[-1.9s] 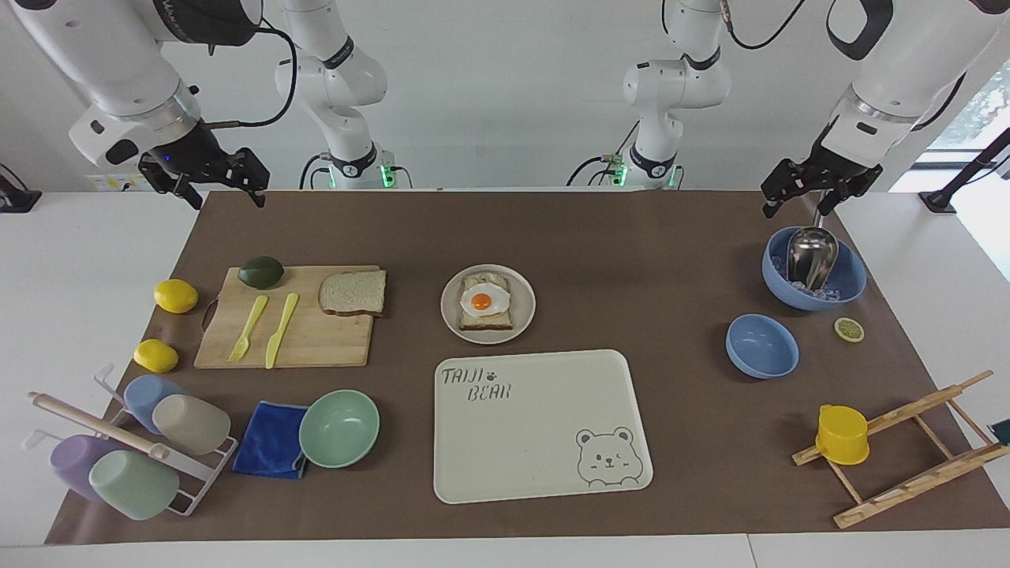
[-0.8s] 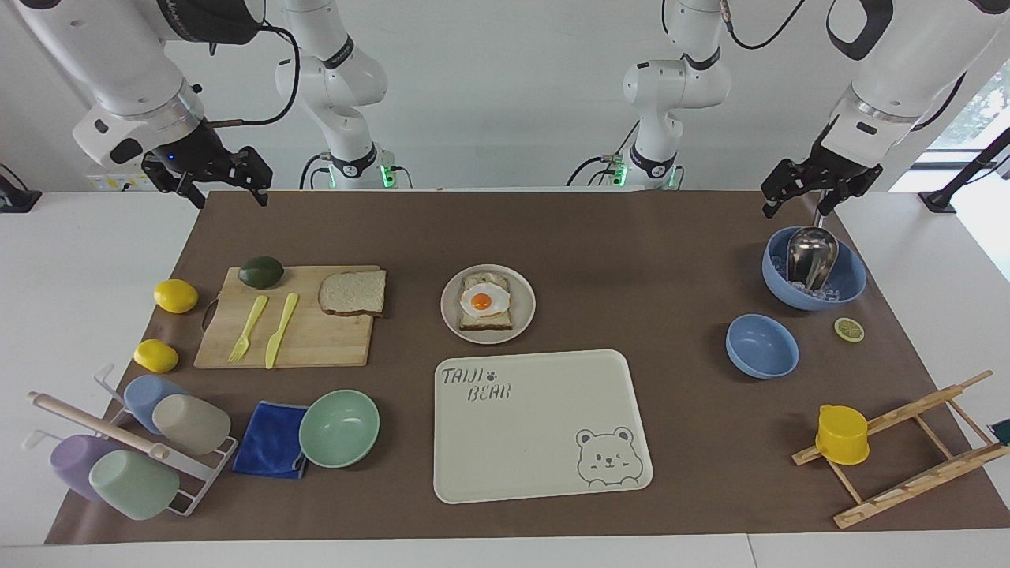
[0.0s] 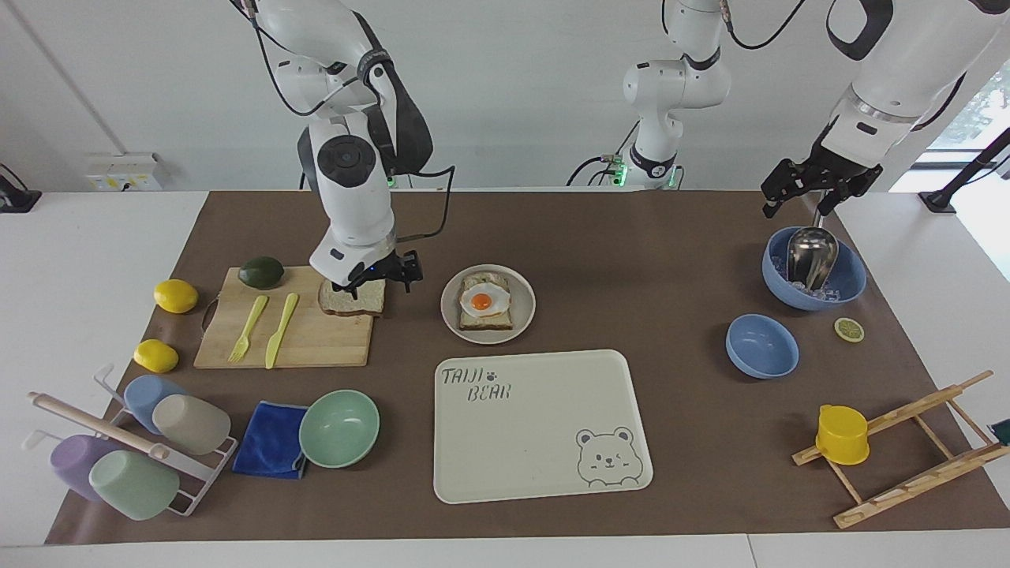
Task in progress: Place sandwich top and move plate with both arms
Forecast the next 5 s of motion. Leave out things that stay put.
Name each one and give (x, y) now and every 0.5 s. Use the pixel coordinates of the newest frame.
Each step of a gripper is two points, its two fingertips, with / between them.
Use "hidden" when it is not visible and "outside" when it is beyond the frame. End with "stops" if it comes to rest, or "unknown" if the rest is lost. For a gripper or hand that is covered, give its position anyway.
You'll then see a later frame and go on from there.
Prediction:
plain bread slice: (352, 292) (352, 292) (352, 292) (352, 292) (352, 292) (350, 292) (343, 293) (362, 282) (453, 269) (471, 281) (476, 291)
robot's right gripper: (357, 295)/(405, 289) (365, 286)/(408, 282) (371, 287)/(410, 289) (361, 291)/(400, 295) (355, 291)/(391, 295) (358, 294)/(381, 296) (365, 293)/(373, 294) (386, 271)/(390, 271) (470, 259)/(474, 259) (484, 276)/(487, 276) (491, 285)/(495, 285)

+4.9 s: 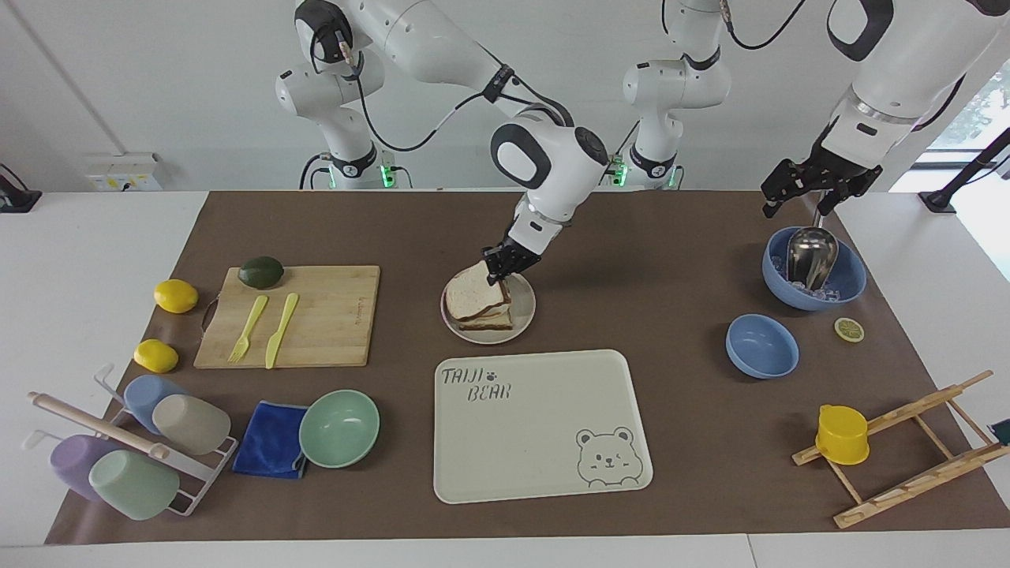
robot's left gripper: (772, 214)/(823, 211) (772, 214)/(823, 211) (770, 215)/(821, 212) (751, 224)/(799, 223) (662, 249)/(704, 251) (560, 295)/(600, 299) (542, 293)/(578, 296) (523, 293)/(558, 295) (520, 296)/(545, 296) (527, 297)/(535, 297) (527, 295)/(528, 295)
robot's right gripper: (490, 283)/(494, 283) (496, 284)/(509, 284) (508, 286)/(525, 285) (434, 289)/(474, 289) (352, 214)/(405, 214) (288, 203)/(343, 197) (244, 201)/(298, 201) (220, 203)/(275, 205) stops

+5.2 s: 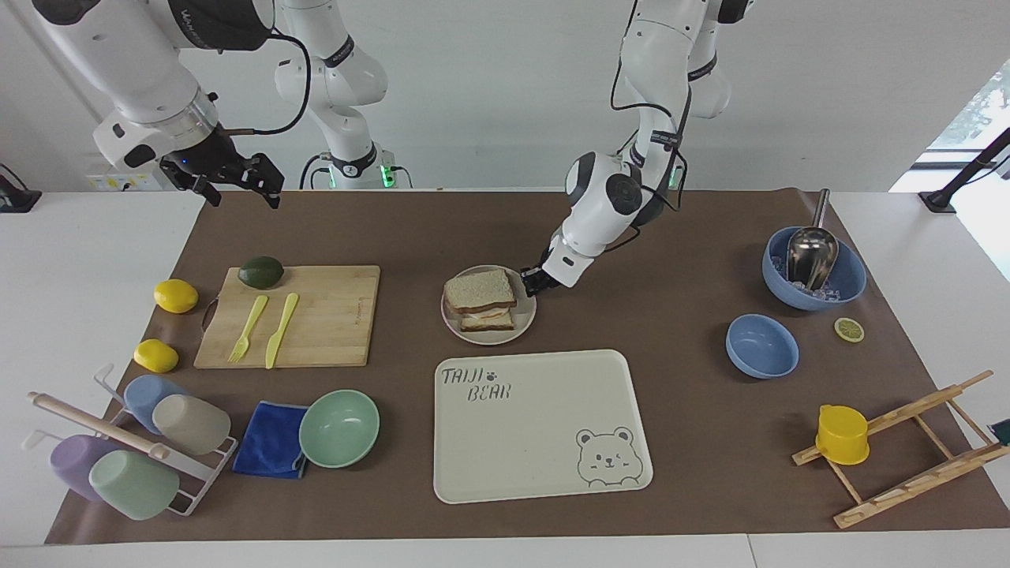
plain bread slice: (480, 290) (497, 298) (536, 321) (533, 386) (530, 390) (520, 390) stops
round white plate: (489, 305) (507, 312) (545, 336) (543, 401) (541, 406) (529, 407) stops
bread slice with fried egg: (486, 303) (503, 312) (542, 338) (541, 401) (538, 406) (526, 407) stops
robot's left gripper: (528, 295)/(529, 295) (550, 297)/(551, 297) (595, 323)/(597, 323) (591, 381)/(592, 381) (573, 387)/(574, 387) (574, 390)/(583, 389) (593, 394)/(632, 386) (691, 349)/(732, 338) (750, 278)/(794, 266) (759, 211)/(808, 202) (751, 194)/(801, 192)

